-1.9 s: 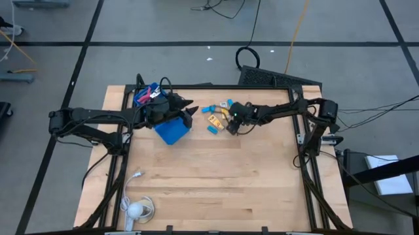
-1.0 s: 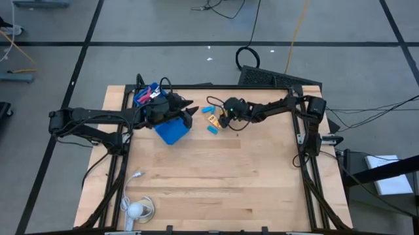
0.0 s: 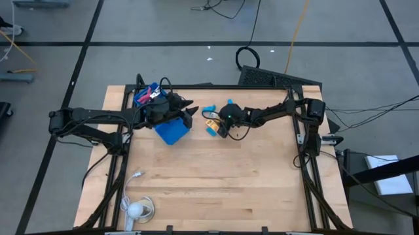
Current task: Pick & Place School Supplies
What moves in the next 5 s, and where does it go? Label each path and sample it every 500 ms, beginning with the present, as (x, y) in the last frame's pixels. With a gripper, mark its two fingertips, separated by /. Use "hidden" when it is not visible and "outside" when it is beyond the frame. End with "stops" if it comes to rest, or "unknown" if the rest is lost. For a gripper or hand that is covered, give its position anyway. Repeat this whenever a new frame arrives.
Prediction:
yellow pencil-lead pack: hidden hidden hidden (235, 133) (234, 136) (230, 137) (226, 138) (225, 138) (226, 136) (194, 114) (166, 112)
robot's left gripper: (194, 101)/(199, 107) (193, 101)/(199, 107) (195, 108)/(199, 114) (212, 125)/(215, 133) (224, 132)/(225, 140) (225, 133)/(226, 142) (225, 134)/(226, 143) (225, 137)/(225, 140) (224, 135)/(224, 136) (193, 113)/(194, 113) (161, 112)/(162, 112)
robot's right gripper: (218, 123)/(220, 119) (220, 120)/(221, 119) (230, 128)/(230, 126) (238, 134)/(238, 133) (236, 138)/(236, 137) (231, 141)/(231, 140) (229, 141)/(229, 140) (229, 141)/(229, 140) (230, 143)/(231, 138) (234, 142)/(234, 134) (234, 142)/(234, 134)

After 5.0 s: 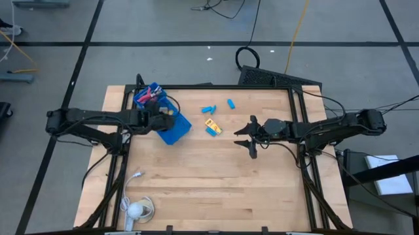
yellow pencil-lead pack: (166, 112) (166, 113) hidden hidden (158, 113) hidden hidden hidden hidden hidden (158, 114)
small blue eraser: (231, 104) (231, 104) (231, 104) (231, 104) (231, 104) (231, 104) (231, 104) (231, 104) (230, 104) (223, 117) (217, 126)
robot's left gripper: (161, 112)/(162, 112) (153, 112)/(154, 112) (152, 114)/(155, 115) (149, 110)/(161, 112) (172, 108)/(182, 113) (202, 115)/(207, 126) (199, 106)/(204, 118) (199, 108)/(205, 119) (199, 108)/(205, 120) (197, 113)/(203, 122) (208, 123)/(214, 130)
robot's right gripper: (234, 142)/(234, 134) (234, 141)/(234, 134) (233, 141)/(234, 134) (233, 141)/(234, 134) (234, 137)/(235, 130) (232, 132)/(235, 125) (233, 109)/(238, 104) (228, 108)/(233, 104) (231, 107)/(232, 106) (226, 117)/(226, 114) (219, 129)/(219, 126)

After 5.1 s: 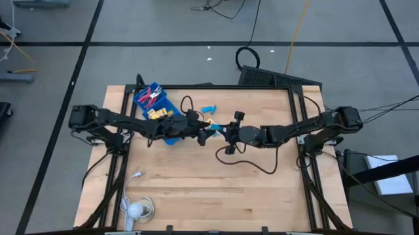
small blue eraser: (216, 127) (216, 127) (216, 127) (216, 128) (209, 124) (195, 118) hidden hidden hidden hidden hidden
robot's left gripper: (211, 124)/(216, 131) (214, 123)/(220, 128) (217, 125)/(219, 127) (218, 127)/(219, 128) (217, 126)/(218, 127) (197, 116)/(197, 117) (177, 123)/(178, 123) (174, 126)/(175, 126) (174, 127)/(175, 128) (174, 128)/(175, 128) (173, 127)/(177, 131)
robot's right gripper: (218, 128)/(219, 126) (218, 128)/(218, 126) (218, 128)/(219, 126) (218, 129)/(219, 126) (217, 131)/(220, 124) (229, 130)/(232, 123) (237, 126)/(240, 119) stops

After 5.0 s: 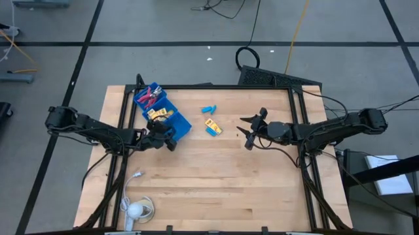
robot's left gripper: (173, 127)/(177, 131) (184, 125)/(188, 130) (187, 122)/(191, 127) (187, 123)/(191, 128) (187, 123)/(191, 127) (187, 123)/(191, 127) (187, 123)/(191, 126) (194, 124)/(199, 128) (207, 123)/(211, 127) (210, 128)/(213, 133) (210, 129)/(213, 132)
robot's right gripper: (237, 126)/(240, 119) (231, 127)/(234, 120) (222, 130)/(224, 123) (217, 135)/(220, 126) (217, 133)/(221, 125) (219, 132)/(221, 126) (220, 130)/(222, 124) (219, 135)/(221, 128) stops

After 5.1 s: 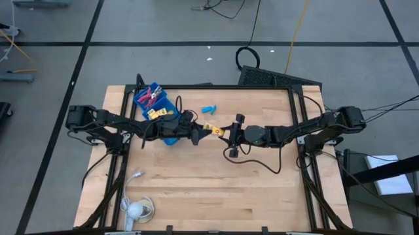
yellow pencil-lead pack: (213, 129) (206, 124) (199, 119) (183, 116) (167, 112) (164, 112) hidden hidden hidden hidden hidden
robot's left gripper: (211, 129)/(213, 132) (211, 127)/(212, 128) (198, 117)/(199, 118) (161, 112)/(162, 112) (159, 109)/(160, 109) (159, 106)/(160, 107) (158, 106)/(161, 108) (154, 106)/(162, 110) (162, 105)/(169, 110) (178, 99)/(184, 105) (182, 106)/(187, 112)
robot's right gripper: (218, 136)/(220, 129) (218, 136)/(220, 129) (225, 136)/(227, 128) (226, 133)/(228, 126) (226, 132)/(228, 125) (226, 132)/(228, 125) (226, 132)/(228, 125) (226, 132)/(228, 125) (227, 133)/(229, 126) (228, 131)/(231, 124) (219, 133)/(221, 126)

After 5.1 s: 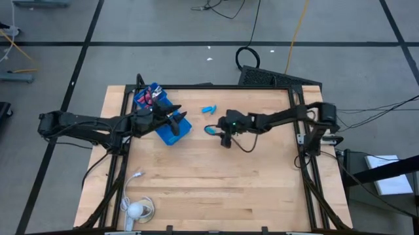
robot's left gripper: (182, 106)/(187, 112) (182, 106)/(187, 112) (181, 106)/(187, 112) (185, 112)/(189, 117) (204, 125)/(206, 129) (207, 128)/(210, 132) (208, 129)/(209, 132) (209, 130)/(209, 131) (198, 122)/(198, 123) (172, 125)/(173, 125) (170, 126)/(171, 126)
robot's right gripper: (215, 133)/(217, 127) (210, 135)/(212, 129) (212, 134)/(213, 130) (212, 131)/(213, 129) (215, 132)/(216, 129) (213, 133)/(214, 130) (213, 133)/(214, 130) (213, 133)/(214, 129) (222, 137)/(223, 131) (225, 132)/(227, 126) (225, 131)/(227, 125)

